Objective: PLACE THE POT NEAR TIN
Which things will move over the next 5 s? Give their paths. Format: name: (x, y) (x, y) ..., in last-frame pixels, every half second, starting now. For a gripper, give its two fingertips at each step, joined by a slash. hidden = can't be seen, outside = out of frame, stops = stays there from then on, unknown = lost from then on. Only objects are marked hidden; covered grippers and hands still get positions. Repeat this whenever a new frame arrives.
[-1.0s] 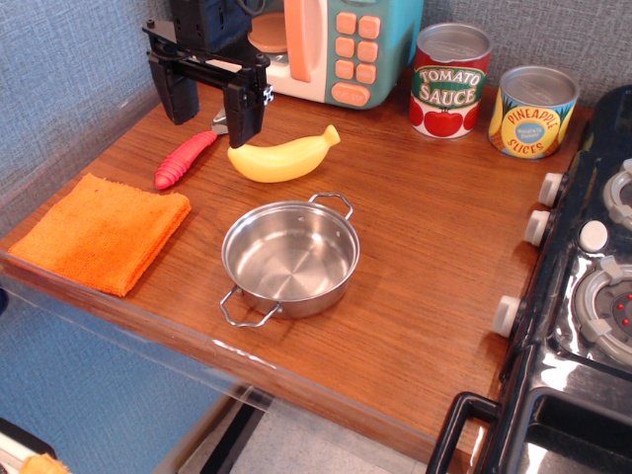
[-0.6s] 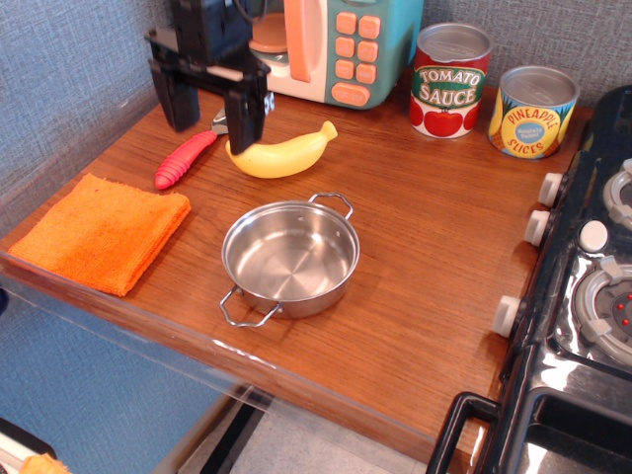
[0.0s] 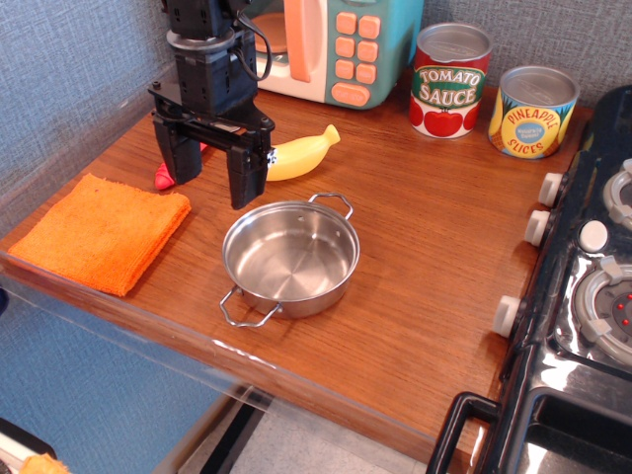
silver two-handled pot: (290, 260) (290, 260) (290, 260) (288, 260) (282, 264) (316, 224) (414, 169) (426, 169) (430, 177) stops
black robot gripper: (186, 180)/(245, 205) (189, 209)/(247, 237) (194, 231)/(253, 260) (207, 245)/(240, 261) (217, 253)/(230, 262) (251, 209)/(263, 216) (347, 155)/(357, 160) (360, 161)/(373, 166) (366, 173)/(381, 179) (350, 146)/(399, 157) (311, 90)/(379, 110)

